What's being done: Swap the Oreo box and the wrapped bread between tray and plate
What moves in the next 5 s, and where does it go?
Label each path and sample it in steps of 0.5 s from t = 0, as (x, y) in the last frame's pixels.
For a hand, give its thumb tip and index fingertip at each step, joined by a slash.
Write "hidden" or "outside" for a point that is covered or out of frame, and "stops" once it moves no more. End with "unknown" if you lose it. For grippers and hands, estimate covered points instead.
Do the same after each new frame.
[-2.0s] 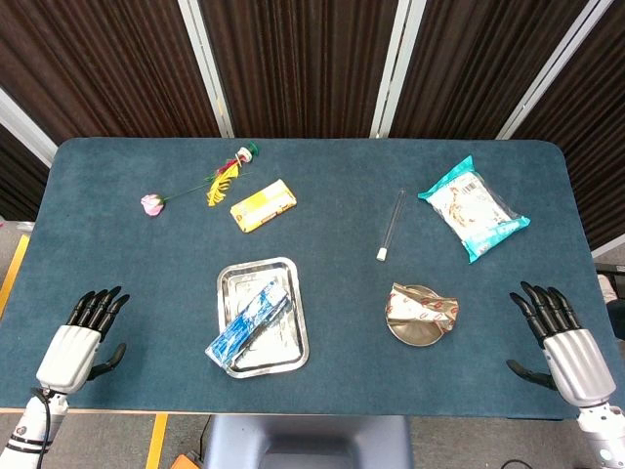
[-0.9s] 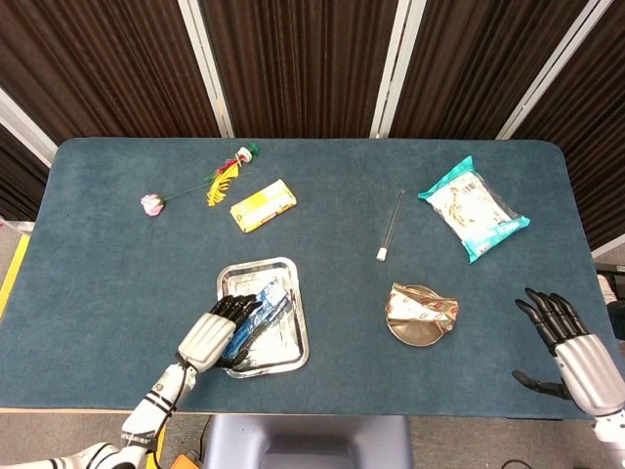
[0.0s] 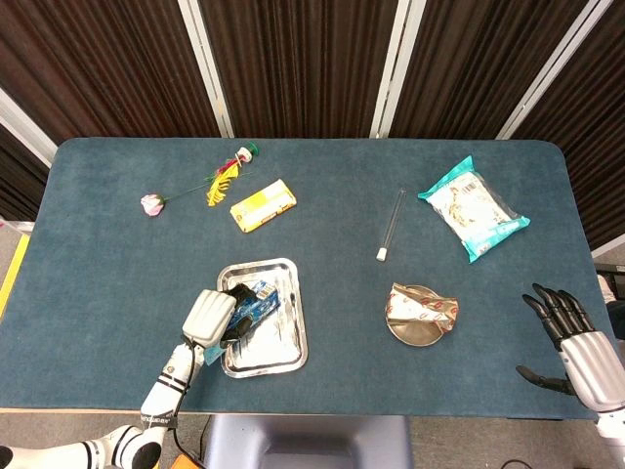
blue Oreo box: (239, 321) (265, 277) (305, 257) (333, 261) (341, 261) stops
gold wrapped bread: (421, 308) (421, 308) (421, 308) (421, 308) (421, 308) (421, 308) (421, 312) (407, 326) (370, 344) (360, 346) (360, 346)
left robot hand: (249, 320)/(256, 297) (274, 280)/(282, 255) (319, 259)/(330, 235) (342, 262)/(357, 229) (332, 262)/(351, 219) (262, 281)/(278, 237) (172, 300)/(180, 250) (157, 297)/(163, 247) (155, 297)/(161, 247) (146, 294)/(150, 243) (145, 293)/(150, 242)
right robot hand: (517, 367)/(522, 296) (520, 363)/(527, 291) (518, 355)/(524, 282) (519, 354)/(523, 282) (505, 362)/(504, 290) (467, 357)/(457, 289) (428, 334)/(416, 285) (399, 328)/(394, 301) (363, 344)/(355, 317) (375, 354)/(350, 288) (366, 286)/(355, 221)

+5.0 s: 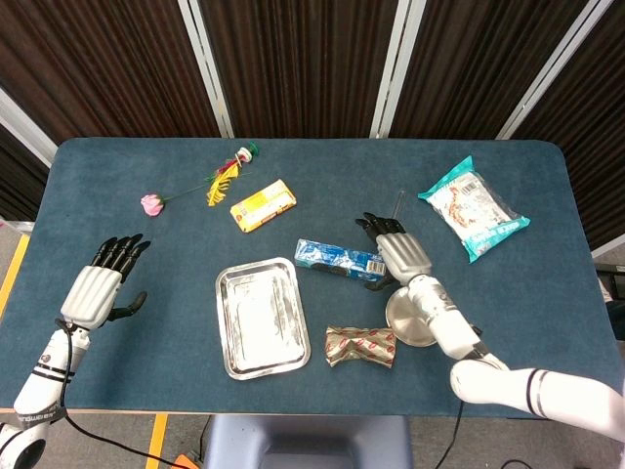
blue Oreo box: (341, 261) (342, 260) (344, 257) (418, 283) (430, 301) (425, 305) (425, 305) (425, 304) (428, 303) stops
left robot hand: (145, 293)/(150, 242) (137, 292)/(141, 243) (134, 299)/(141, 250) (155, 324)/(172, 276) (173, 343)/(194, 297) (205, 365)/(230, 320) (276, 382)/(308, 340) (329, 368)/(359, 328) (341, 359)/(368, 322) (342, 357)/(360, 328) (330, 348)/(346, 322)
right robot hand: (366, 286)/(355, 221) (348, 282)/(339, 229) (350, 277)/(342, 237) (419, 299)/(417, 267) (433, 319)/(430, 281) (456, 341)/(456, 275) (535, 352)/(560, 280) (533, 358)/(547, 284) (531, 354)/(544, 281) (528, 353)/(541, 280) (524, 354)/(536, 281)

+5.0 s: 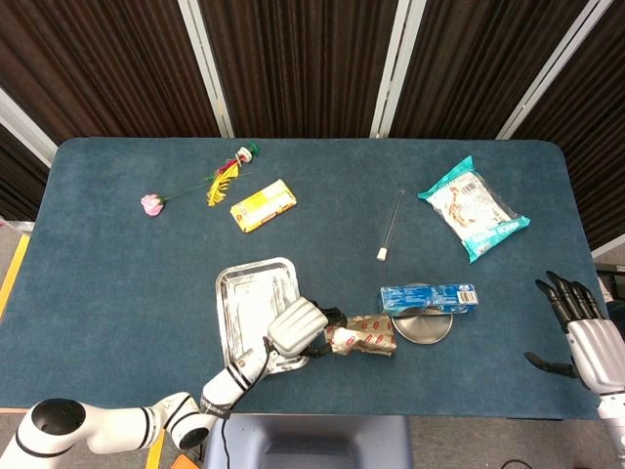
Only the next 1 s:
gold wrapped bread: (360, 335) (289, 299) (270, 305)
left robot hand: (330, 348)/(346, 322) (260, 318)/(270, 293) (238, 320)/(252, 275)

